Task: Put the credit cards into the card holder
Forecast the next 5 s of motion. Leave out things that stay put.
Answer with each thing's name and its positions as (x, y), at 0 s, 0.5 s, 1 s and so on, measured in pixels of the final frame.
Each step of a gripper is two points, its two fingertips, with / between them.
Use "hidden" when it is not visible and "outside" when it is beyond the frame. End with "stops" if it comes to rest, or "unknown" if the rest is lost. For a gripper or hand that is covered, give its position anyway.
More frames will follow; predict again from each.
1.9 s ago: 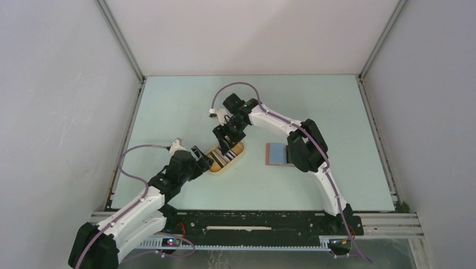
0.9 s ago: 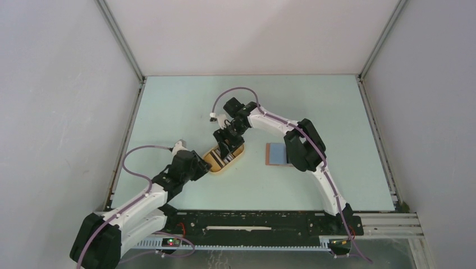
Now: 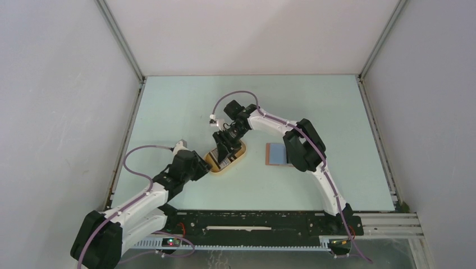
gold card with black stripe: hidden hidden hidden hidden hidden hidden hidden hidden hidden (251, 147) (284, 150)
robot's left gripper: (206, 168)/(211, 166) (207, 168)/(211, 166) (207, 168)/(211, 166) (207, 168)/(211, 166) (207, 169)/(211, 166) (207, 169)/(211, 166) (207, 168)/(211, 166) (207, 169)/(211, 166) (202, 165)/(210, 160) (203, 142)/(216, 138) (240, 136)/(252, 137)
robot's right gripper: (219, 163)/(225, 161) (220, 164)/(226, 161) (222, 160)/(227, 158) (224, 157)/(229, 156) (226, 156)/(229, 155) (227, 155)/(230, 154) (229, 154)/(231, 153) (232, 153)/(232, 153) (237, 146)/(237, 146) (256, 150)/(256, 150) (291, 153)/(291, 153)

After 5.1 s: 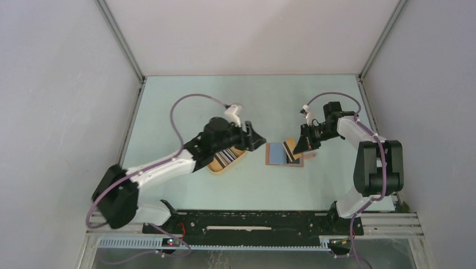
robot's left gripper: (253, 137)/(264, 140) (261, 153)/(271, 155) (263, 157)/(273, 159) (265, 159)/(273, 160) stops

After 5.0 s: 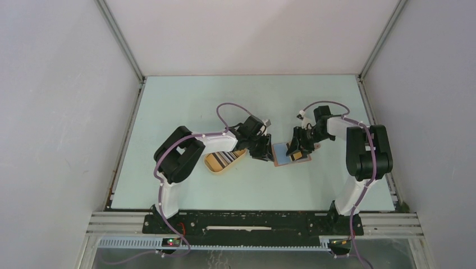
robot's right gripper: (287, 154)/(292, 155) (292, 152)/(297, 153) (295, 152)/(298, 153) (297, 152)/(297, 152) (296, 151)/(296, 151) stops

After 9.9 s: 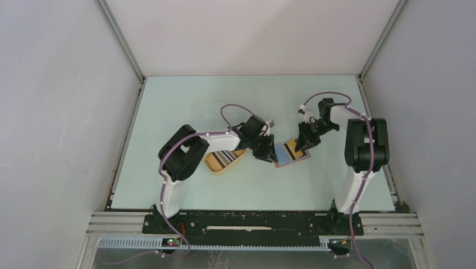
gold card with black stripe: (295, 149) (294, 150) (294, 150) (292, 150) (290, 151) (287, 152) (285, 153) (284, 154) (283, 156) stops
robot's left gripper: (273, 161)/(277, 161) (273, 161)/(277, 161) (273, 161)/(277, 161) (272, 161)/(277, 161) (272, 160)/(276, 160) (271, 160)/(276, 160) (271, 159)/(275, 159) (271, 159)/(275, 159) (270, 158)/(274, 158) (270, 155)/(274, 154) (269, 151)/(274, 151)
robot's right gripper: (296, 151)/(298, 151) (296, 151)/(296, 151) (295, 152)/(295, 152) (293, 152)/(293, 152) (292, 152)/(292, 152) (288, 154)/(288, 154) (285, 155)/(290, 155) (281, 159)/(288, 157) (279, 161)/(288, 158) (280, 160)/(290, 159) (284, 156)/(290, 156)

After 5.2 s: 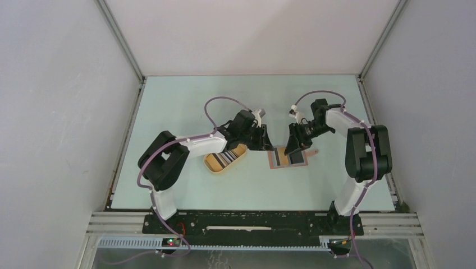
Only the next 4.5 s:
robot's left gripper: (269, 149)/(273, 149) (271, 146)/(276, 146) (270, 155)/(275, 155) (266, 157)/(273, 157) (267, 157)/(273, 156) (270, 157)/(274, 156) (269, 157)/(275, 156) (270, 157)/(275, 156) (276, 151)/(281, 150) (280, 149)/(284, 148)

